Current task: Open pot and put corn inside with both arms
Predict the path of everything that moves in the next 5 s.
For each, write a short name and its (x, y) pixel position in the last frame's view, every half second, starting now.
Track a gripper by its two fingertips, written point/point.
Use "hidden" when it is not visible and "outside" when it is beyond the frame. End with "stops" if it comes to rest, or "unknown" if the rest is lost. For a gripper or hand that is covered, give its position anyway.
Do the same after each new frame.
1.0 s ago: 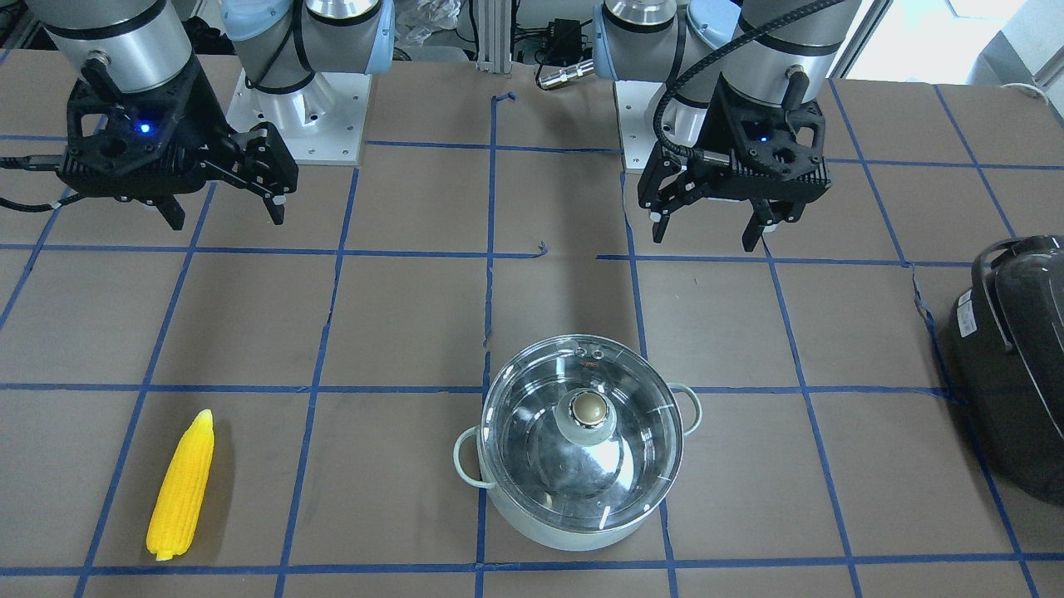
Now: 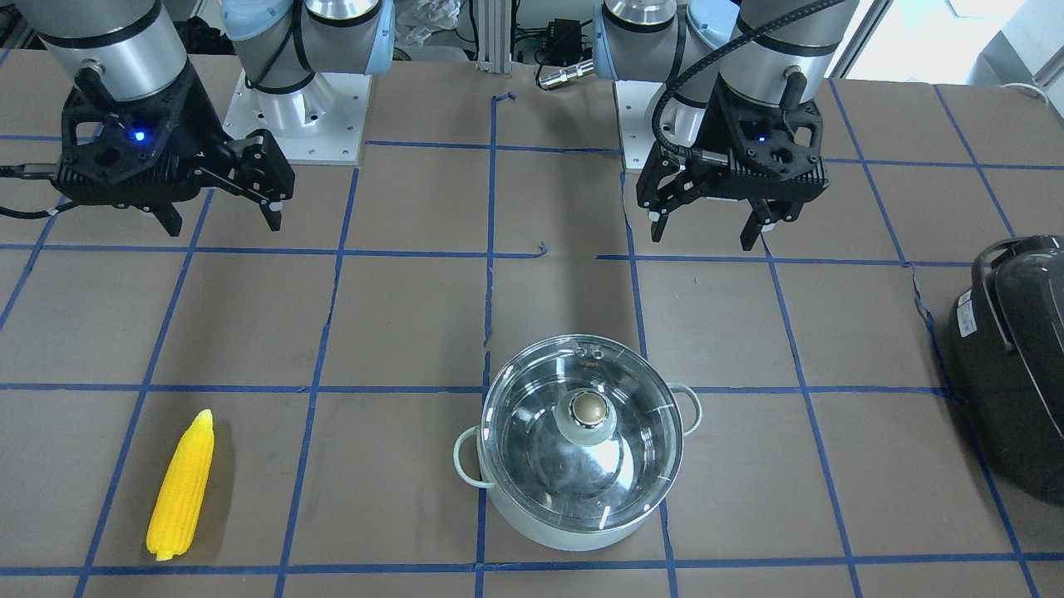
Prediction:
yellow corn cob: (181, 485) (181, 485) (181, 485) (181, 485) (181, 485) (191, 478) (207, 467) (224, 455) (297, 434) (414, 415) (528, 412)
glass pot lid with knob: (583, 429) (583, 429) (583, 429) (583, 429) (583, 429) (584, 429) (584, 429) (585, 429) (640, 434) (730, 437) (807, 431)
robot's left gripper: (739, 247)/(656, 239) (741, 249)/(659, 241) (744, 281)/(664, 278) (710, 350)/(634, 352) (658, 391)/(584, 398) (636, 405)/(563, 414) (623, 414)/(554, 422) (606, 419)/(567, 423) (638, 427)/(596, 430) (781, 430)/(739, 431) (870, 425)/(832, 421)
robot's right gripper: (277, 227)/(185, 232) (241, 288)/(146, 290) (213, 401)/(127, 400) (208, 481)/(133, 478) (212, 503)/(143, 499) (205, 506)/(163, 504) (186, 503)/(159, 502) (218, 479)/(189, 481) (319, 453)/(287, 456) (435, 418)/(403, 419) (569, 415)/(537, 413)

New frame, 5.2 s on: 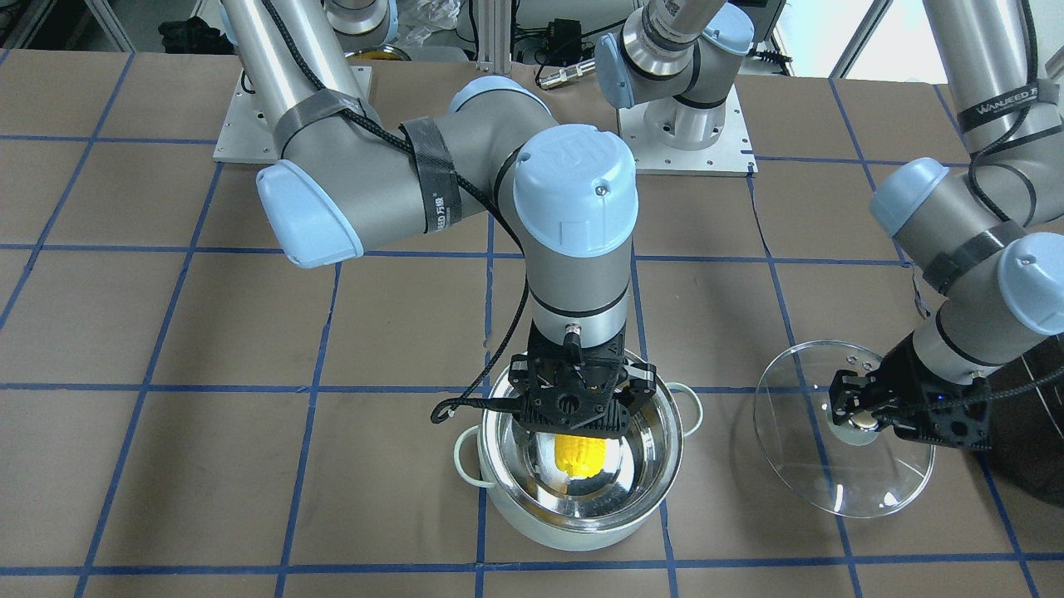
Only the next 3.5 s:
yellow corn cob: (583, 410) (580, 429) (577, 447) stops
glass pot lid with knob: (844, 429) (829, 424) (815, 420) stops
robot's left gripper: (869, 426)/(834, 421) (840, 417)/(809, 412) (857, 412)/(801, 403) (897, 377)/(830, 366) (843, 305)/(761, 301) (763, 242)/(678, 242) (781, 239)/(700, 242) (789, 237)/(709, 242)
robot's right gripper: (598, 420)/(568, 418) (608, 426)/(576, 423) (629, 424)/(558, 415) (585, 410)/(503, 406) (398, 385)/(302, 390) (310, 264)/(220, 270) (315, 222)/(227, 228) (319, 223)/(231, 231)

